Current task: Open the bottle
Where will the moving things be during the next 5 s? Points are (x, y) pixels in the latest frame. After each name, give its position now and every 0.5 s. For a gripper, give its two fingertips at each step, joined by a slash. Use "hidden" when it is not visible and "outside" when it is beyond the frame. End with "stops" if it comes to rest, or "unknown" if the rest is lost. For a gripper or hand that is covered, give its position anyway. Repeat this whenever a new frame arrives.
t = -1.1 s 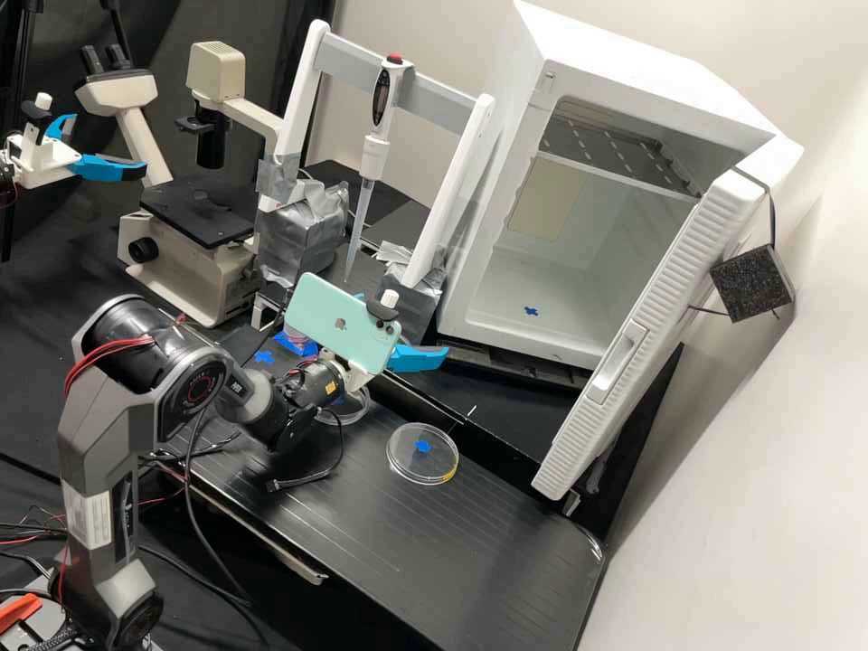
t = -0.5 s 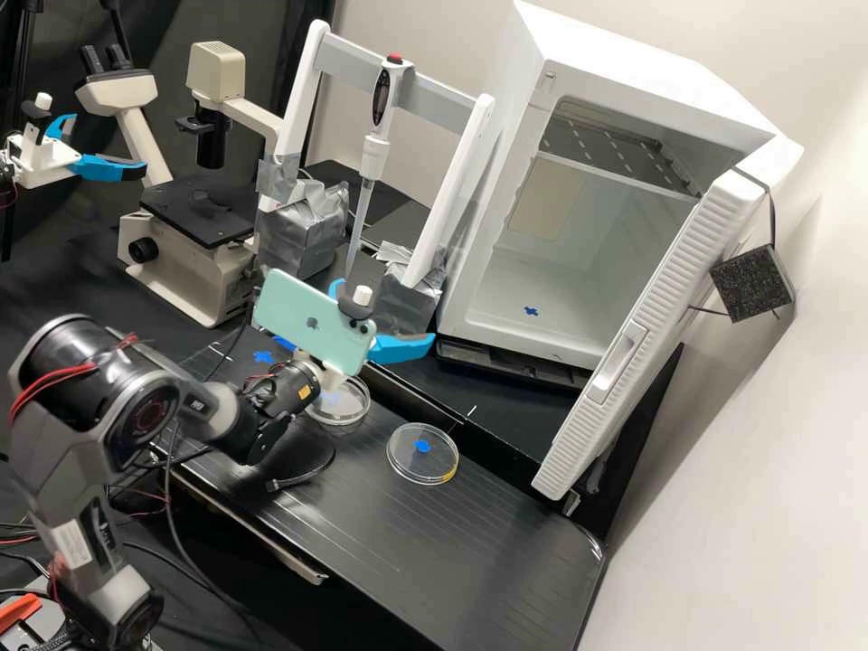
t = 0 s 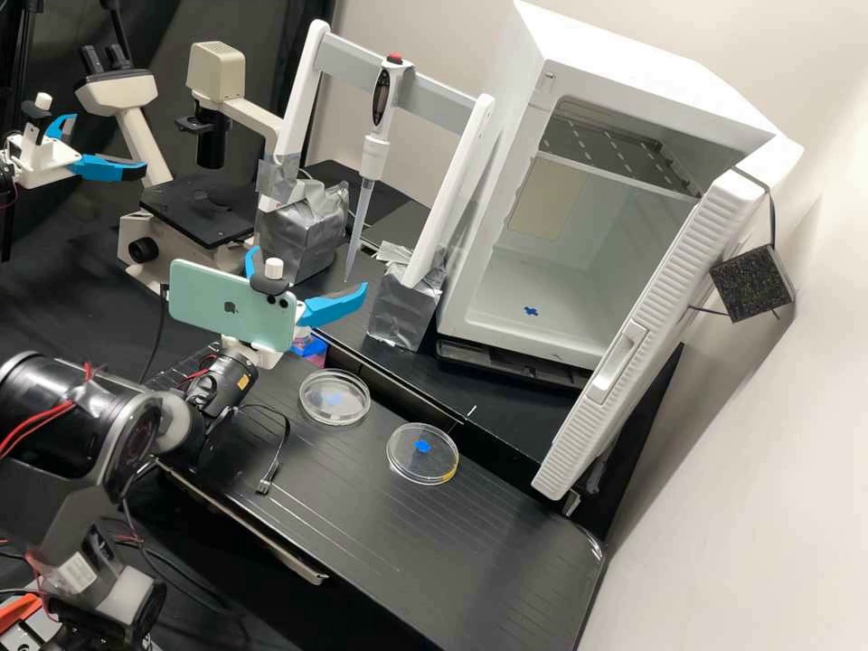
white bottle cap: (298, 319) (298, 319) (298, 319) (298, 319) (298, 319) (298, 319) (298, 319) (298, 317) (300, 305) (295, 304) (280, 316)
robot's right gripper: (367, 292)/(258, 251) (354, 325)/(251, 286) (325, 308)/(311, 302) (324, 307)/(311, 302) (321, 306)/(307, 300) (318, 304)/(304, 299) (318, 304)/(304, 299) (318, 304)/(304, 299) (320, 292)/(306, 287) (324, 281)/(310, 275) (293, 300)/(277, 295)

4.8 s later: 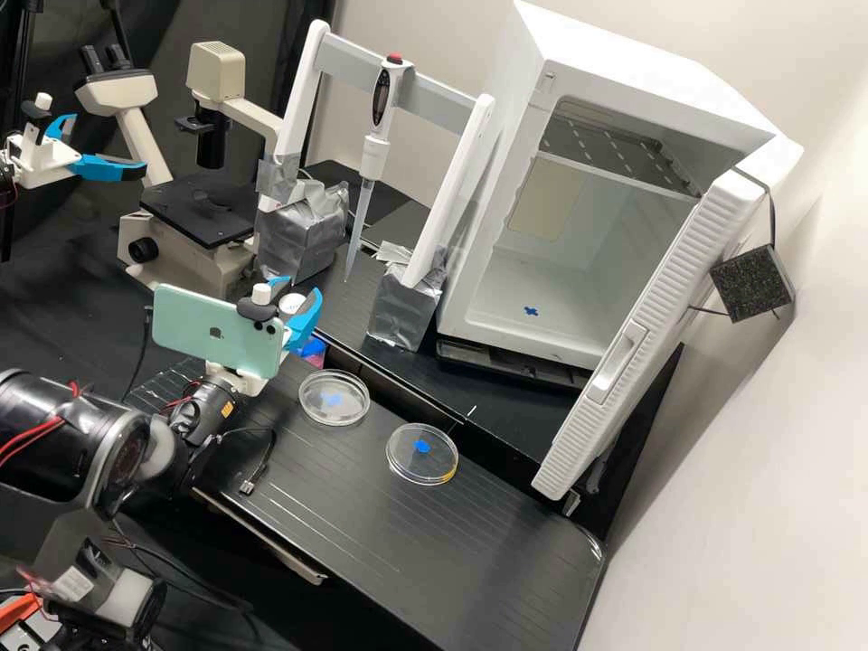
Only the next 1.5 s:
white bottle cap: (292, 304) (263, 333) (259, 341) (259, 342)
robot's right gripper: (311, 292)/(296, 287) (277, 317)/(262, 313) (322, 350)/(211, 313) (326, 342)/(213, 303)

